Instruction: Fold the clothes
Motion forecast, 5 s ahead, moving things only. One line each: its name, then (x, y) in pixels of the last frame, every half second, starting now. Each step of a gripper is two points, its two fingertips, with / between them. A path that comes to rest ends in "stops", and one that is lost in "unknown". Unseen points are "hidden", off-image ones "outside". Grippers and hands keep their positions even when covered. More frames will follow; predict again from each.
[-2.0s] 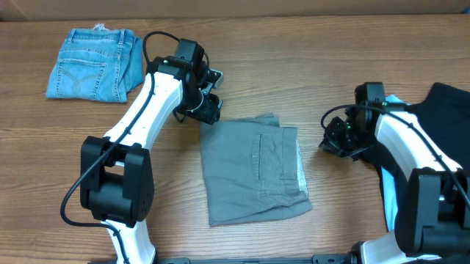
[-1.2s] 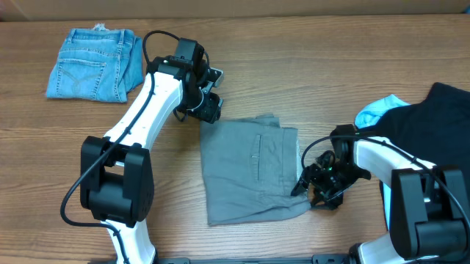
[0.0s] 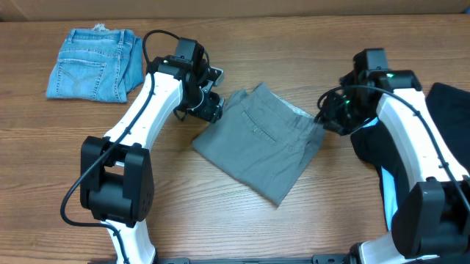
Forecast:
folded gray shorts: (259, 143) (259, 144) (260, 144) (262, 145) (263, 145) (236, 111) (143, 54) (93, 41) (97, 48) (100, 54) (100, 54)
robot's left gripper: (199, 109)/(220, 116) (203, 106)/(226, 113) (212, 115)/(234, 123) (227, 127)/(243, 131) (236, 136)/(237, 136) (211, 90)/(212, 90) (133, 36)/(133, 36) (63, 26)/(65, 26) (20, 39)/(42, 33) (75, 54)/(77, 53) (78, 70)/(98, 64)
robot's right gripper: (313, 123)/(321, 128) (294, 166)/(299, 169) (302, 165)/(307, 168) (302, 165)/(307, 168) (305, 167)/(308, 169) (316, 135)/(320, 136) (315, 124)/(318, 126) (312, 128)/(316, 130) (311, 130)/(315, 132) (311, 129)/(314, 130) (324, 87)/(332, 89)

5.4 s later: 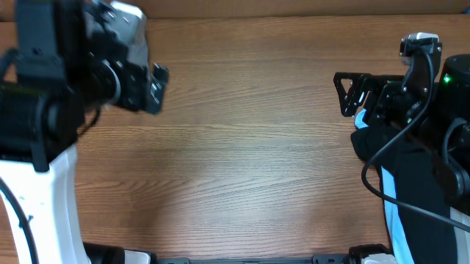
robot's left gripper: (117, 65)/(168, 79) (143, 80)/(193, 98) (142, 80)/(192, 98) (142, 80)/(192, 98) (142, 80)/(192, 98) (142, 80)/(192, 98) (142, 80)/(192, 98) (142, 80)/(192, 98) (142, 80)/(192, 98) (142, 55)/(194, 72) (124, 53)/(177, 66)
robot's right gripper: (335, 81)/(377, 81) (332, 93)/(374, 93) (321, 99)/(360, 94) (350, 89)/(405, 67) (339, 138)/(386, 123) (332, 151)/(375, 139) (326, 156)/(366, 145) stops

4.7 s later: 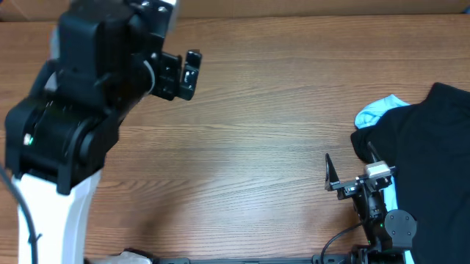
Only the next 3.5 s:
robot's left gripper: (142, 37)/(196, 54) (115, 74)/(166, 83) (106, 127)/(156, 133) (117, 152)/(161, 155) (127, 154)/(167, 156) stops

